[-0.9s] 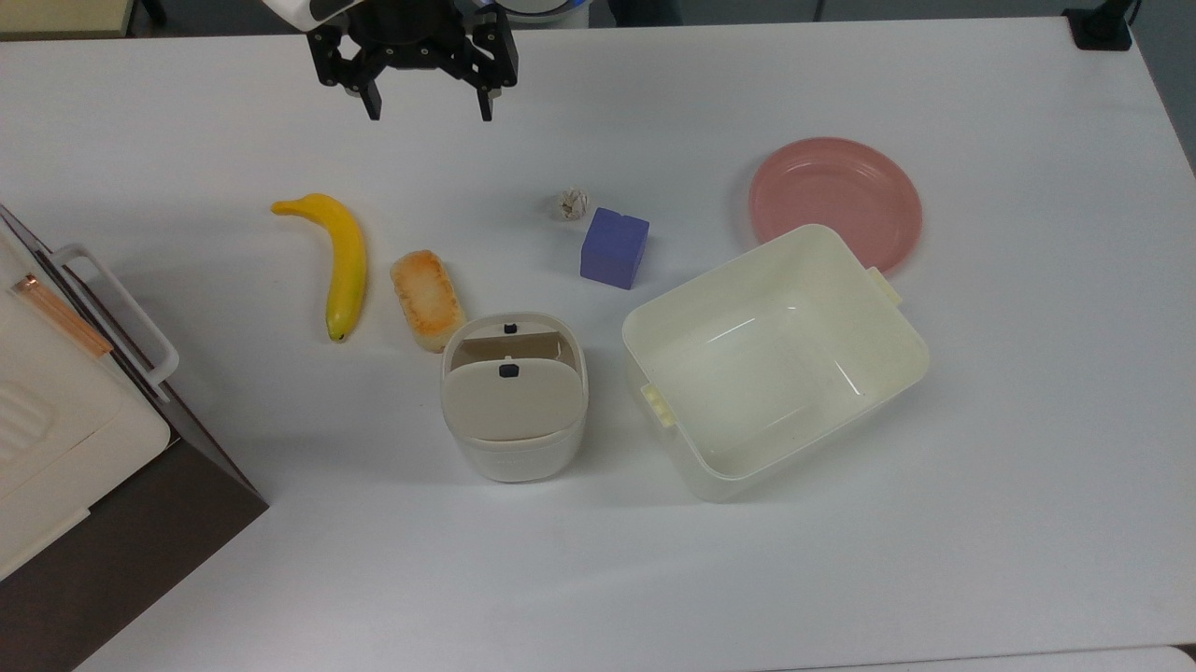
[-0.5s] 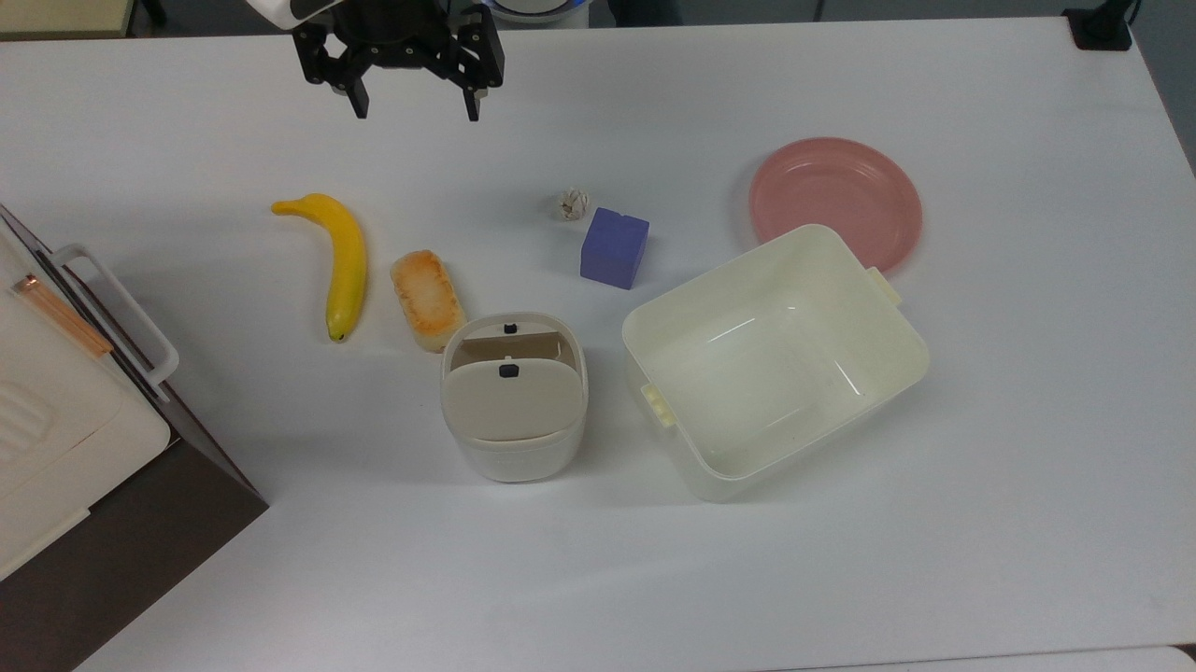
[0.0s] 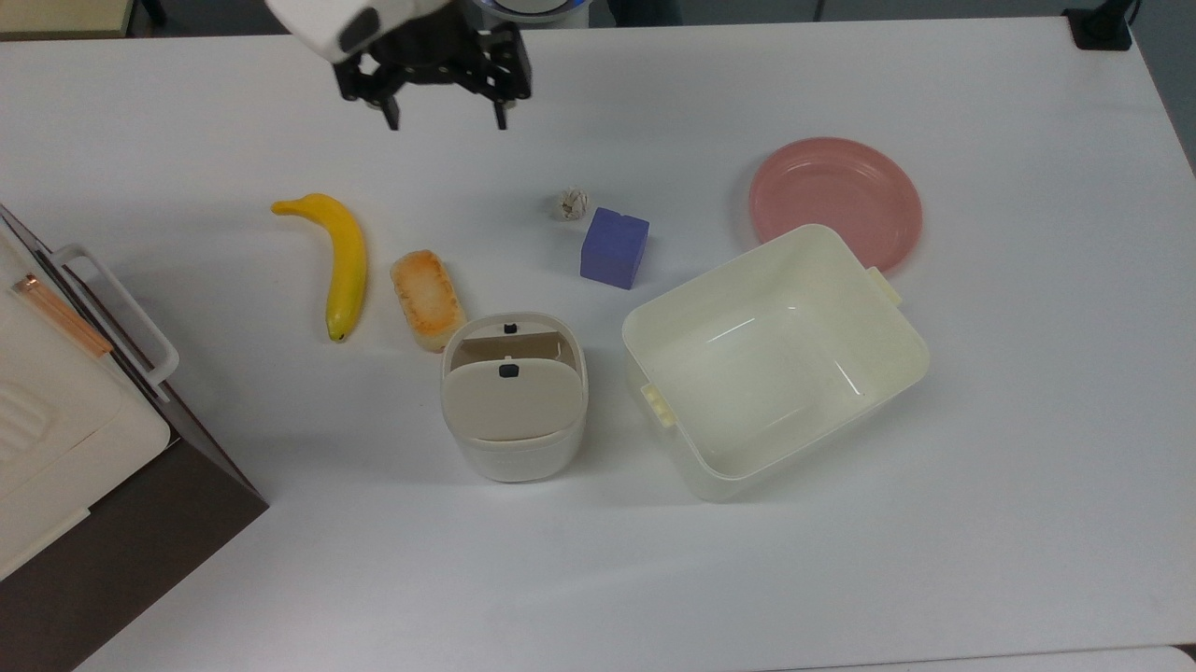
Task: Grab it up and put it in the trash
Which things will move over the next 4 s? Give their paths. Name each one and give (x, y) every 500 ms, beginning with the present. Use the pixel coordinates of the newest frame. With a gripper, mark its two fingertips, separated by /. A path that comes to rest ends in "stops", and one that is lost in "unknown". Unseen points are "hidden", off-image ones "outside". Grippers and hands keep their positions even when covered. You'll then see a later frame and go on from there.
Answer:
crumpled paper ball: (568, 205) (568, 205) (568, 205) (578, 208) (569, 192) (527, 194) (497, 252) hidden hidden
gripper: (398, 122)/(497, 121) (494, 143)/(583, 133) (544, 196)/(616, 182) (561, 208)/(610, 196) (577, 204)/(592, 200) (514, 171)/(530, 168) (498, 287)/(515, 289) (482, 329)/(544, 343) (410, 238)/(511, 246)

